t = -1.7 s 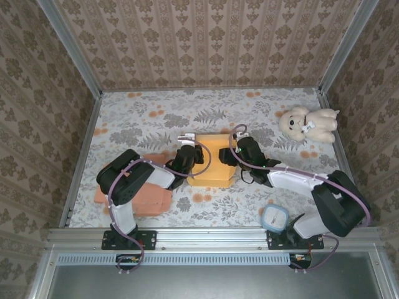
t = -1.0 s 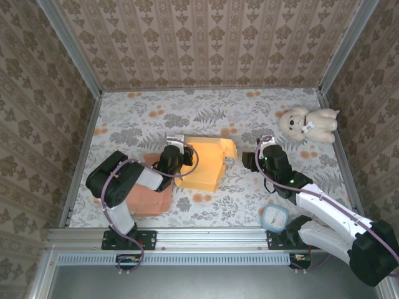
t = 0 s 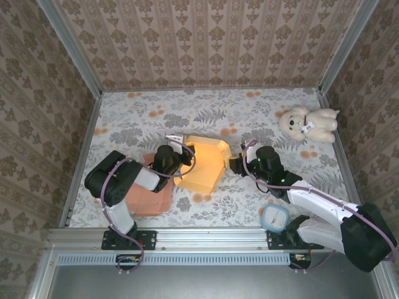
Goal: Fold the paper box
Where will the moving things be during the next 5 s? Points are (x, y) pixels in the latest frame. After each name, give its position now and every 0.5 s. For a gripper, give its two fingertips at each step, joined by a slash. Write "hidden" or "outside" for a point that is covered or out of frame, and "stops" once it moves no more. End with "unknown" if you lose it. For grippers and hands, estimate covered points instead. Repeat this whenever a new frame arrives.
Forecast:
yellow paper box: (201, 164) (199, 166) (199, 166) (200, 165) (201, 164) (203, 164) (208, 164) (217, 163) (219, 161) (215, 162) (213, 160)
robot's right gripper: (230, 159)/(239, 155) (223, 162)/(233, 156) (217, 166)/(227, 158) (221, 161)/(231, 155) (222, 160)/(231, 155) (221, 161)/(227, 157) (225, 155)/(231, 152) (232, 149)/(236, 148) (232, 144)/(237, 143) (227, 149)/(239, 147) (229, 147)/(241, 145)

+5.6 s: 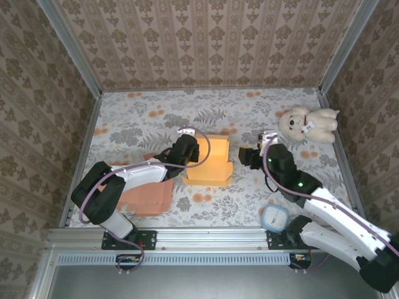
yellow paper box: (208, 161) (209, 161) (198, 173) (201, 164) (204, 156) (207, 151) stops
robot's left gripper: (191, 145)/(192, 145) (205, 136)/(206, 136) (209, 153)/(209, 154) (221, 153)/(220, 153) (225, 149)/(223, 151) (226, 147)/(221, 152) (232, 139)/(227, 146) (200, 96)/(209, 110) (179, 121)/(193, 127) (197, 125)/(209, 134) (202, 132)/(205, 135)
robot's right gripper: (242, 147)/(258, 145) (257, 159)/(275, 157) (268, 157)/(287, 157) (270, 158)/(288, 157) (270, 158)/(289, 157) (270, 158)/(289, 158) (270, 158)/(289, 158) (264, 158)/(284, 157) (243, 162)/(262, 158) (237, 146)/(257, 143) (244, 139)/(263, 137)

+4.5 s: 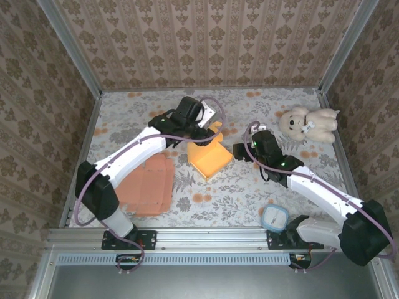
yellow paper box: (208, 152) (208, 153) (210, 151) (211, 151) (211, 153) (211, 156) (211, 158) stops
robot's left gripper: (197, 125)/(209, 135) (203, 132)/(205, 135) (210, 137)/(210, 137) (210, 136)/(210, 136) (212, 138)/(212, 138) (216, 143)/(216, 143) (216, 144)/(216, 144) (217, 141)/(217, 147) (161, 111)/(184, 125) (168, 132)/(183, 118) (183, 139)/(199, 125)
robot's right gripper: (237, 146)/(257, 143) (244, 139)/(263, 137) (239, 143)/(252, 134) (234, 145)/(241, 134) (229, 149)/(234, 138) (228, 151)/(231, 142) (228, 152)/(229, 149) (228, 153)/(228, 153) stops

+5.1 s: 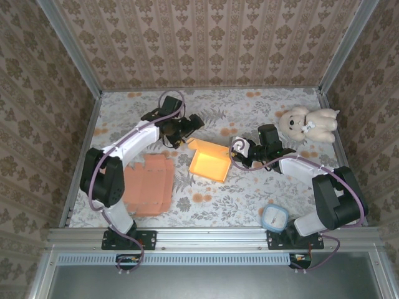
yellow paper box: (210, 160) (211, 164) (211, 167) (211, 168) (211, 169) (211, 169) (211, 169) (210, 171) (205, 175) (201, 179) (200, 178)
robot's left gripper: (185, 141)/(201, 128) (194, 148)/(210, 136) (195, 153)/(209, 143) (194, 159)/(205, 151) (195, 159)/(205, 152) (194, 160)/(204, 153) (193, 160)/(202, 153) (192, 161)/(202, 153) (180, 168)/(196, 159) (178, 170)/(192, 162) (177, 171)/(191, 163)
robot's right gripper: (228, 154)/(228, 154) (228, 155)/(228, 154) (228, 161)/(229, 157) (228, 163)/(229, 158) (228, 166)/(229, 159) (233, 165)/(235, 154) (237, 148)/(247, 137) (223, 158)/(237, 156) (224, 166)/(239, 165) (218, 169)/(233, 166) (205, 176)/(221, 172)

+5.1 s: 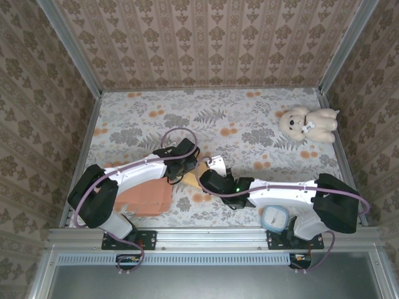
yellow paper box: (199, 178) (198, 178) (201, 173) (206, 169) (209, 168) stops
robot's left gripper: (176, 171)/(191, 163) (167, 177)/(184, 168) (169, 179)/(185, 171) (174, 172)/(191, 166) (183, 167)/(200, 164) (183, 166)/(200, 164) (183, 166)/(200, 164) (182, 170)/(203, 164) (185, 172)/(206, 166) (184, 174)/(206, 168) (183, 172)/(204, 164)
robot's right gripper: (206, 177)/(221, 172) (208, 179)/(222, 174) (210, 175)/(224, 172) (216, 171)/(229, 169) (216, 169)/(230, 168) (222, 165)/(236, 164) (223, 164)/(235, 164) stops

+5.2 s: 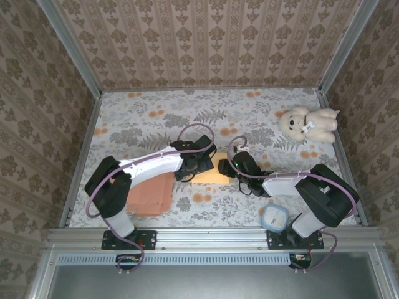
robot's left gripper: (183, 174)/(204, 166) (189, 176)/(210, 169) (188, 178)/(209, 171) (189, 179)/(210, 172) (191, 179)/(211, 173) (194, 180)/(210, 174) stops

